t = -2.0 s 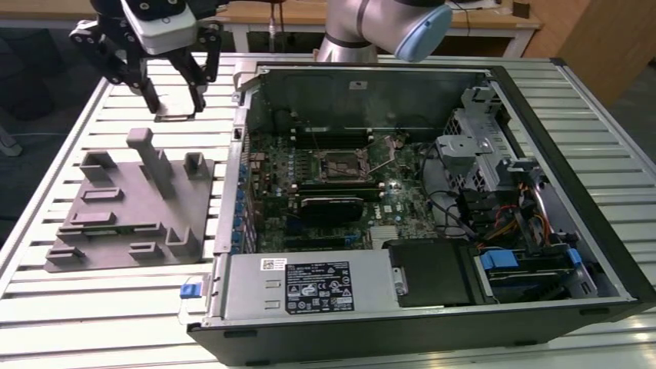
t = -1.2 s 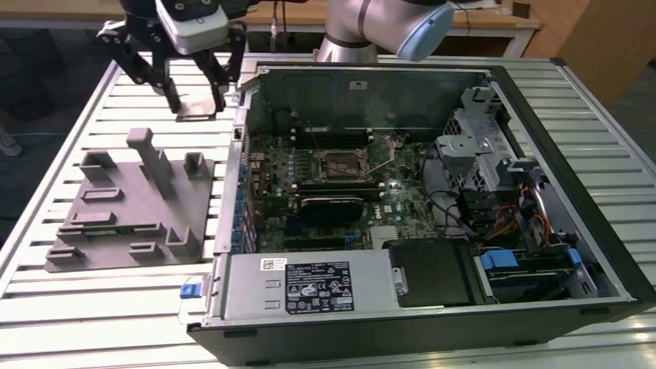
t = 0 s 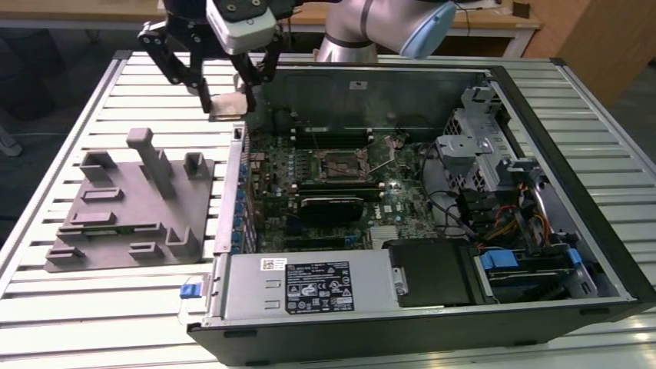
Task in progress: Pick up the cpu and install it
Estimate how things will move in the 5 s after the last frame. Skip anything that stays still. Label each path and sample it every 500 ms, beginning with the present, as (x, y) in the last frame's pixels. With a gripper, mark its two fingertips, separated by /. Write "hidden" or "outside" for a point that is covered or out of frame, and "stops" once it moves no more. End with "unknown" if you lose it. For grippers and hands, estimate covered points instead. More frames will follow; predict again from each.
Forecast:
silver square CPU: (229, 107) (238, 107) (248, 107) (257, 107) (268, 106) (278, 104) (286, 102) (294, 101) (303, 100) (311, 100) (318, 99)
gripper: (251, 117)/(215, 119) (260, 117)/(224, 119) (270, 118)/(234, 119) (279, 118)/(244, 119) (288, 117)/(253, 118) (297, 114)/(263, 115) (305, 112)/(271, 113) (313, 111)/(279, 112) (320, 111)/(287, 112) (329, 110)/(296, 111) (334, 110)/(302, 111)

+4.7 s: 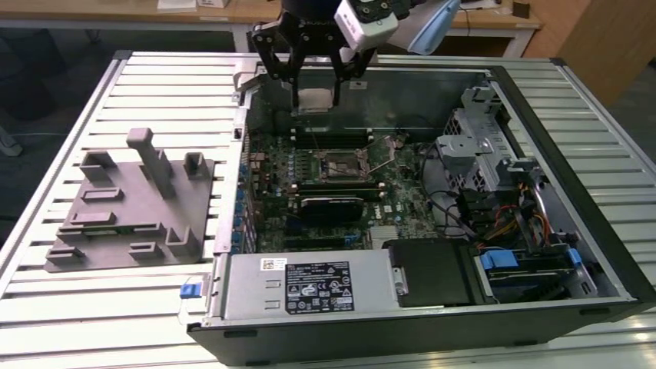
silver square CPU: (315, 99) (320, 99) (326, 98) (332, 97) (337, 96) (342, 95) (347, 94) stops
gripper: (332, 110)/(299, 111) (335, 110)/(303, 111) (340, 108)/(308, 109) (346, 106)/(315, 107) (352, 104)/(321, 105) (357, 103)/(326, 104) (361, 103)/(330, 104) stops

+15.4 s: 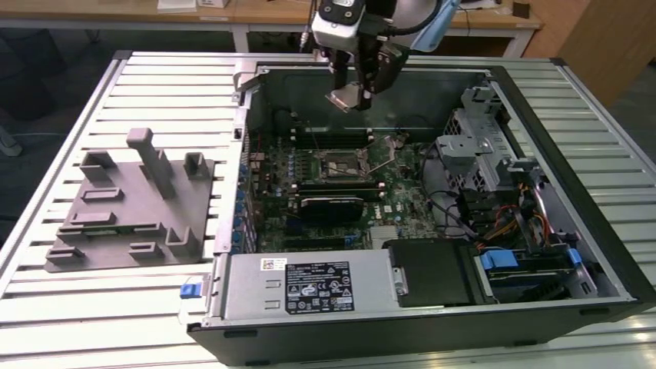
silver square CPU: (346, 97) (346, 98) (345, 99) (344, 101) (344, 102) (344, 104) (344, 106) (344, 110) stops
gripper: (360, 115)/(340, 99) (359, 116)/(341, 99) (358, 118)/(342, 100) (357, 120)/(343, 102) (355, 122)/(344, 103) (354, 124)/(344, 104) (353, 126)/(344, 107) (353, 130)/(345, 110) stops

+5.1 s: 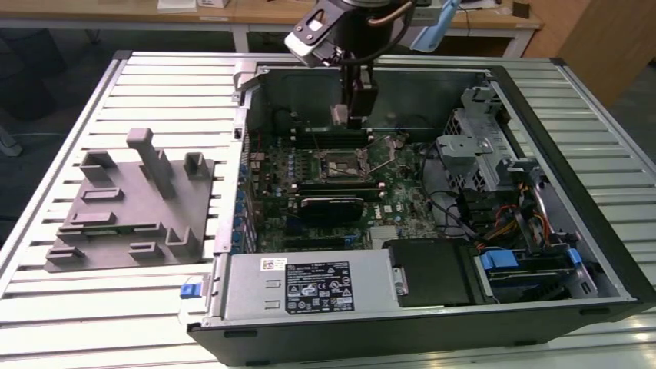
silver square CPU: (345, 114) (345, 115) (346, 116) (346, 118) (346, 121) (346, 124) (345, 128) (345, 132) (345, 135) (345, 139) (344, 143)
gripper: (352, 134)/(347, 114) (351, 134)/(347, 115) (351, 135)/(347, 116) (352, 136)/(348, 117) (352, 139)/(348, 120) (351, 142)/(348, 123) (351, 146)/(348, 127) (350, 150)/(347, 131) (350, 154)/(347, 135) stops

